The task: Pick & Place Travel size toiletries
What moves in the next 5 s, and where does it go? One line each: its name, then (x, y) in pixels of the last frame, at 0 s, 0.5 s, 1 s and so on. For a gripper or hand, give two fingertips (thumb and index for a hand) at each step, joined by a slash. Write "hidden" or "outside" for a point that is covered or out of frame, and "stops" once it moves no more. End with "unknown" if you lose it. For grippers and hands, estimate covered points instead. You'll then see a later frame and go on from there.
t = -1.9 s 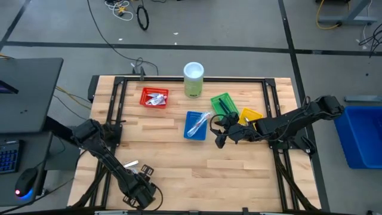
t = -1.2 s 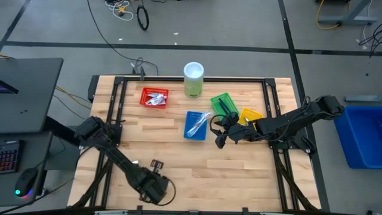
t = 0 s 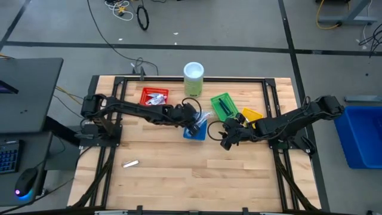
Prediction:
silver nail clipper: (131, 164) (131, 164) (131, 164) (131, 164) (131, 164) (131, 164) (131, 164) hidden (187, 148) (194, 142) (198, 137)
robot's left gripper: (196, 120)/(197, 121) (194, 122)/(195, 123) (192, 119)/(196, 124) (183, 120)/(186, 126) (156, 150)/(158, 158) (135, 161)/(138, 169) (132, 159)/(134, 167) (136, 161)/(136, 164) (172, 151)/(172, 153) (197, 139)/(198, 143) (199, 136)/(200, 139)
robot's right gripper: (219, 132)/(223, 125) (218, 132)/(222, 126) (218, 132)/(222, 125) (218, 132)/(222, 125) (218, 132)/(222, 125) (217, 132)/(221, 125) (216, 132)/(220, 125) (213, 133)/(217, 125) (206, 141)/(207, 132) (200, 147)/(199, 137) (194, 146)/(193, 136)

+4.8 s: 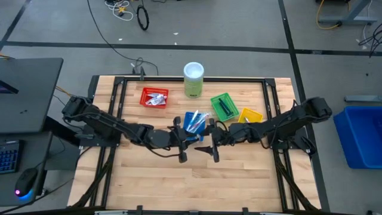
silver nail clipper: (198, 137) (198, 137) (198, 137) hidden hidden hidden hidden hidden hidden (244, 128) (244, 127)
human hand: outside outside outside outside outside outside outside (1, 195)/(9, 192) (10, 188)/(18, 188) (21, 178)/(31, 183) (22, 177)/(31, 183)
robot's left gripper: (199, 136)/(200, 139) (199, 135)/(200, 139) (198, 134)/(199, 139) (192, 126)/(195, 133) (193, 122)/(195, 128) (193, 121)/(196, 127) (193, 123)/(196, 130) (175, 113)/(178, 118) (149, 104)/(149, 105) (140, 107)/(140, 107) (143, 114)/(143, 114)
robot's right gripper: (195, 148)/(194, 136) (194, 143)/(193, 139) (194, 143)/(194, 140) (215, 120)/(216, 118) (245, 120)/(247, 119) (245, 124)/(248, 122) (244, 124)/(247, 123) (236, 124)/(237, 121) (242, 130)/(242, 129) (253, 130)/(252, 129) (250, 131)/(250, 131)

